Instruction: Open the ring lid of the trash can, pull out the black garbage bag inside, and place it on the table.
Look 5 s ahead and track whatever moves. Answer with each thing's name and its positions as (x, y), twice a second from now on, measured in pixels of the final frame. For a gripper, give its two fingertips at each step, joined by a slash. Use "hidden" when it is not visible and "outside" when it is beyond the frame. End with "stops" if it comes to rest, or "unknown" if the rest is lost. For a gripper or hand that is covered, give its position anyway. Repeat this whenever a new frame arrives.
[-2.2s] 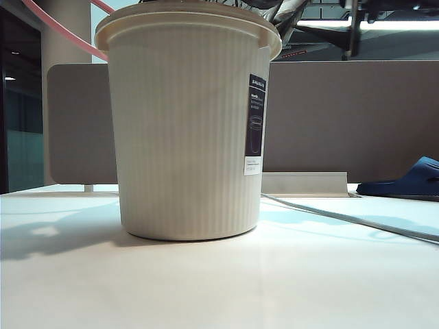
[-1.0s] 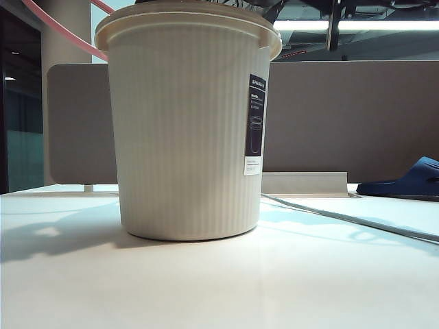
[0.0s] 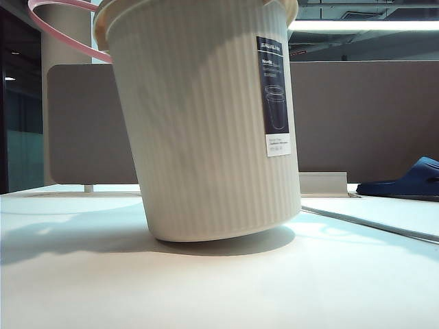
beige ribbed trash can: (206, 108) (228, 117) (230, 119) (229, 119) (229, 120) (224, 119) (205, 114) (233, 117) (261, 120) (265, 121) (265, 121)
pink ring lid: (77, 29) (101, 14) (105, 17) (105, 21) (105, 21) (101, 19) (76, 14) (104, 17) (132, 21) (137, 22) (137, 22)
black garbage bag: hidden (224, 61) (226, 57) (227, 54) (227, 51) (223, 45) (204, 36) (225, 27) (247, 19) (252, 7) (257, 0)

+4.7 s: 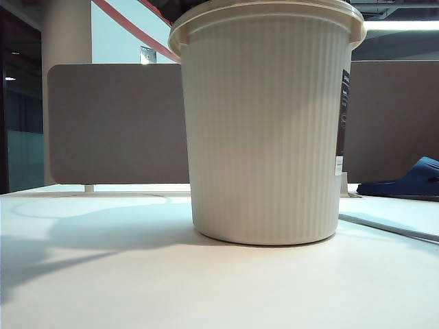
black garbage bag: (254, 0) (261, 0) (298, 0) (345, 0) (394, 0) (408, 0) (414, 35) (415, 71) (415, 104) (413, 118) (412, 124)
robot's right gripper: outside outside outside outside outside outside outside outside outside outside (422, 28)/(423, 28)

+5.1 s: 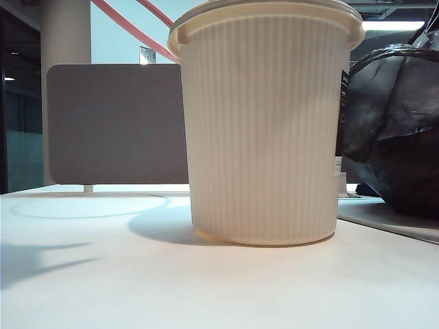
robot's right gripper: (423, 30)/(423, 30) (424, 36)/(424, 36) (416, 34)/(429, 40) outside outside outside outside outside outside outside outside

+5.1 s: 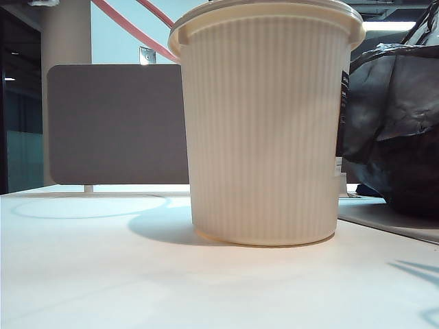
robot's left gripper: outside (59, 47)/(60, 46) (62, 80)/(64, 79) (63, 92)/(64, 91) (61, 138)/(63, 137) (61, 148)/(62, 147) (56, 152)/(58, 152) (55, 150)/(57, 150) outside outside outside

